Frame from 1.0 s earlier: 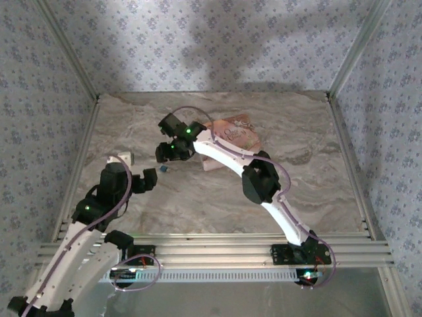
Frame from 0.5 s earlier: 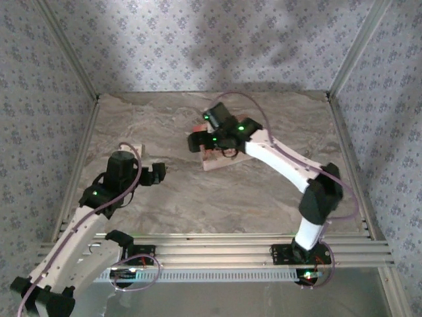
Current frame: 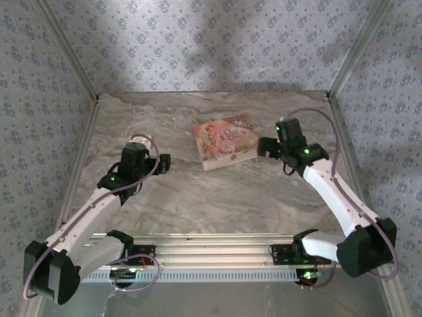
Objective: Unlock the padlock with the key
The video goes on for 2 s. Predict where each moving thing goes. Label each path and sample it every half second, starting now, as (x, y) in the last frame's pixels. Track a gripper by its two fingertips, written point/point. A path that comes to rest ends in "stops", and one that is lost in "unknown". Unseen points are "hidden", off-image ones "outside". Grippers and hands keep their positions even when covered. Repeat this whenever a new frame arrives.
robot's left gripper: (141, 155)/(165, 156) (118, 159)/(142, 156) (115, 160)/(138, 157) (117, 150)/(139, 148) (120, 151)/(142, 149)
robot's right gripper: (263, 146)/(288, 148) (285, 156)/(310, 160) (289, 155)/(313, 159) (286, 150)/(309, 154) (286, 150)/(309, 153)

